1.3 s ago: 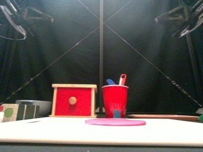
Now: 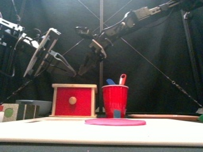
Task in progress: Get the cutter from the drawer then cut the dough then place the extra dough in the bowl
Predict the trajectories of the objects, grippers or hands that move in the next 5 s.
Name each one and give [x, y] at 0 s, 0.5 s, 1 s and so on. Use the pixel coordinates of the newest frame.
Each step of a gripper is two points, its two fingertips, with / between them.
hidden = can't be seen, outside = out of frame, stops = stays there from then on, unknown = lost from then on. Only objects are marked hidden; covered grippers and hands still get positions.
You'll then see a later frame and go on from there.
red wooden drawer with knob: [74, 102] [74, 102] [74, 102] [74, 102] [74, 102] [74, 102] [74, 102] [74, 102] [73, 102] [71, 101] [70, 100]
left gripper: [76, 74]/[74, 76] [68, 81]/[66, 83] [71, 79]/[69, 82] [74, 80]/[68, 88] [76, 84]/[67, 97] [78, 95]/[70, 106] [78, 99]/[71, 106] [77, 99]/[71, 106] [76, 98]/[69, 105] [74, 97]/[67, 105] [72, 96]/[65, 104]
right gripper: [79, 74]/[80, 75] [72, 82]/[74, 83] [73, 84]/[74, 84] stops

